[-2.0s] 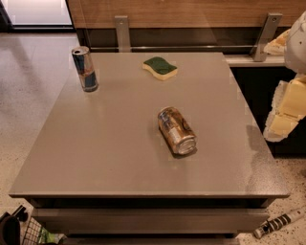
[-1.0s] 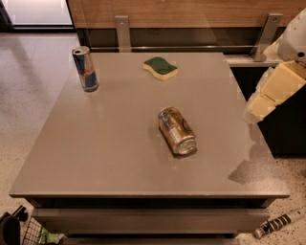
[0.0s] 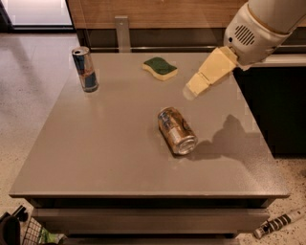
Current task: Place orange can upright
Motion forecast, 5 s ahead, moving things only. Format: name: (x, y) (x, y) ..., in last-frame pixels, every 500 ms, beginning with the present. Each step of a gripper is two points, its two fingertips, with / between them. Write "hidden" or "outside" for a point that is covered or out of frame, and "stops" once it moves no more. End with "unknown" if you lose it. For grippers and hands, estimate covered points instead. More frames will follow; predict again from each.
robot gripper: (188, 94)/(244, 68) (175, 91)/(240, 74) (168, 88)/(239, 77) (160, 102)/(228, 85) (151, 115)/(218, 94) (145, 126)/(209, 102) (142, 132)/(206, 109) (146, 137)/(204, 119) (158, 138)/(198, 125) (165, 137)/(193, 126) (164, 135)/(192, 124)

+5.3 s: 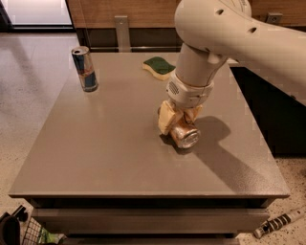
orange can: (179, 125) (195, 105) (208, 88) (216, 79) (219, 73) (213, 78) (207, 87) (199, 100) (191, 114) (189, 119) (188, 124)
robot gripper: (164, 133)/(192, 122) (178, 110)/(201, 100) (190, 92)/(209, 81) (198, 83)/(214, 71) (203, 76)/(215, 65) (198, 83)/(208, 69) (191, 93)/(202, 77) (184, 105)/(196, 88) (177, 120)/(189, 102) (175, 125)/(188, 108) (174, 131)/(187, 113)

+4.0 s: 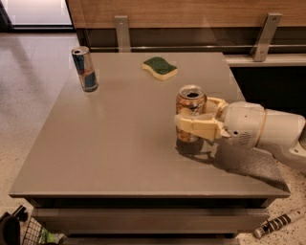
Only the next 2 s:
orange can: (191, 114) (189, 119) (188, 124) (187, 128) (187, 129)
robot gripper: (177, 120)/(189, 102) (175, 125)/(188, 108) (174, 131)/(187, 113) (173, 135)/(186, 116) (171, 137)/(186, 115)

